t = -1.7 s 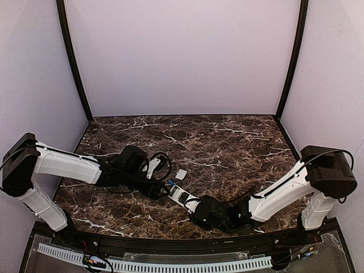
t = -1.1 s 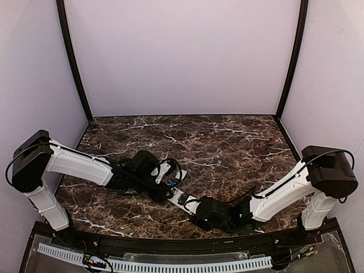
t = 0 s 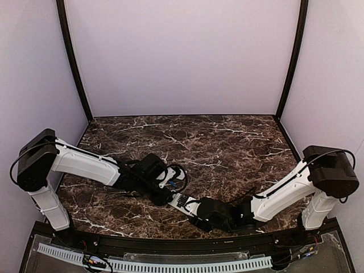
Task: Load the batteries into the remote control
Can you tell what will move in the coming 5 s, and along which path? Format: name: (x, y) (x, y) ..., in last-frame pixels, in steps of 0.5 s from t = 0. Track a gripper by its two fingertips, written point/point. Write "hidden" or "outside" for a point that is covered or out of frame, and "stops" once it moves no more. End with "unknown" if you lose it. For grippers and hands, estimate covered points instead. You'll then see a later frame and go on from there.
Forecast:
white remote control: (185, 205) (182, 206) (183, 208) (187, 212) (189, 214) (190, 214) (190, 214) (190, 214) (189, 214) (188, 213) (186, 212)
blue battery: (172, 183) (172, 183) (172, 183) (172, 183) (172, 183) hidden hidden hidden hidden (169, 188) (175, 201)
robot's left gripper: (165, 193)/(171, 199) (163, 187)/(171, 192) (165, 182)/(172, 186) (165, 170)/(174, 177) (161, 172)/(170, 180) (163, 187)/(175, 189) (169, 184)/(181, 185) (173, 183)/(180, 184) (171, 182)/(173, 183) (166, 191)/(168, 192) (173, 205)/(175, 206)
robot's right gripper: (189, 217)/(195, 205) (188, 218)/(194, 206) (187, 222)/(194, 210) (196, 227)/(202, 215) (197, 227)/(204, 215) (198, 227)/(205, 215) (198, 226)/(205, 215) (198, 226)/(205, 215) (198, 226)/(205, 215) (196, 225)/(203, 213) (193, 223)/(200, 212)

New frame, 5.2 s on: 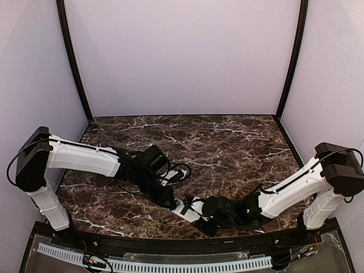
white remote control: (187, 212) (187, 212) (187, 212) (187, 212) (187, 214) (185, 219) (184, 220) (185, 216) (187, 212) stops
blue battery: (177, 204) (176, 205) (175, 206) (176, 207) (176, 209) (173, 215) (171, 216) (173, 213) (174, 209) stops
robot's left gripper: (174, 207)/(175, 208) (172, 209)/(174, 209) (174, 206)/(176, 207) (171, 202)/(181, 206) (160, 183)/(168, 192) (164, 198)/(165, 210) (167, 204)/(165, 214) (172, 207)/(169, 216) (176, 207)/(174, 213) stops

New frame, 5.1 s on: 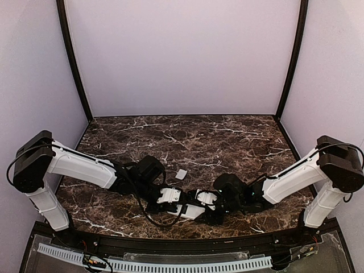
robot's left gripper: (176, 208)/(175, 211) (177, 209)/(176, 211) (179, 203)/(179, 204) (176, 189)/(175, 195) (173, 201)/(172, 207) (173, 207)/(172, 211) (174, 207)/(174, 211) (175, 208)/(174, 211) (176, 207)/(175, 209) (177, 203)/(177, 206) (172, 195)/(172, 203)

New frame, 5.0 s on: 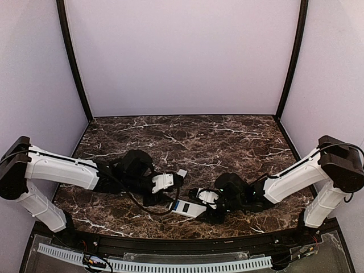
robot's left gripper: (172, 191)/(173, 201) (169, 196)/(176, 203) (171, 204)/(177, 209) (171, 205)/(176, 209) (171, 206)/(176, 209) (171, 206)/(177, 209) (174, 203)/(179, 206) (173, 202)/(179, 206) (172, 197)/(178, 199) (176, 161)/(185, 165) (182, 171)/(187, 175)

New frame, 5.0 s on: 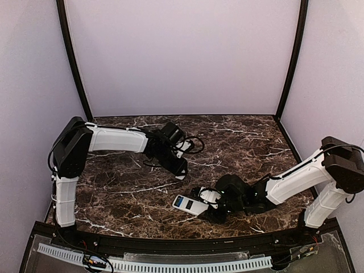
white battery cover: (181, 175) hidden hidden (196, 160) (185, 170) (184, 181) (182, 193) (183, 198) (192, 176) (190, 190) (187, 194)
robot's left gripper: (182, 171)/(187, 174) (184, 175)/(188, 178) (184, 176)/(185, 176) (194, 164)/(194, 164) (180, 172)/(180, 172) (178, 188)/(177, 188) (178, 193)/(178, 193) (185, 188)/(175, 193) (157, 146)/(156, 173) (175, 172)/(175, 187) (183, 186)/(184, 193)
robot's right gripper: (200, 215)/(204, 204) (201, 213)/(206, 201) (201, 211)/(212, 191) (208, 183)/(223, 160) (206, 191)/(210, 164) (196, 199)/(195, 180) (191, 200)/(190, 191) (190, 201)/(190, 201) (199, 179)/(199, 179) (196, 193)/(196, 193) (193, 196)/(193, 196)

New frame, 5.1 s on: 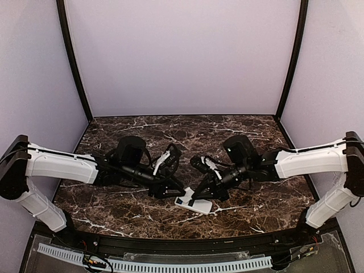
white battery cover: (187, 195) (185, 196) (184, 195) (181, 194) (178, 194) (178, 195) stops
robot's left gripper: (183, 188)/(184, 194) (184, 195)/(185, 199) (184, 196)/(184, 197) (180, 197)/(181, 197) (177, 193)/(178, 192) (178, 197)/(179, 196) stops
robot's right gripper: (193, 197)/(193, 197) (191, 199)/(191, 199) (193, 195)/(193, 186) (201, 199)/(207, 182) (198, 211)/(204, 192) (196, 213)/(200, 196) (196, 212)/(199, 200) stops

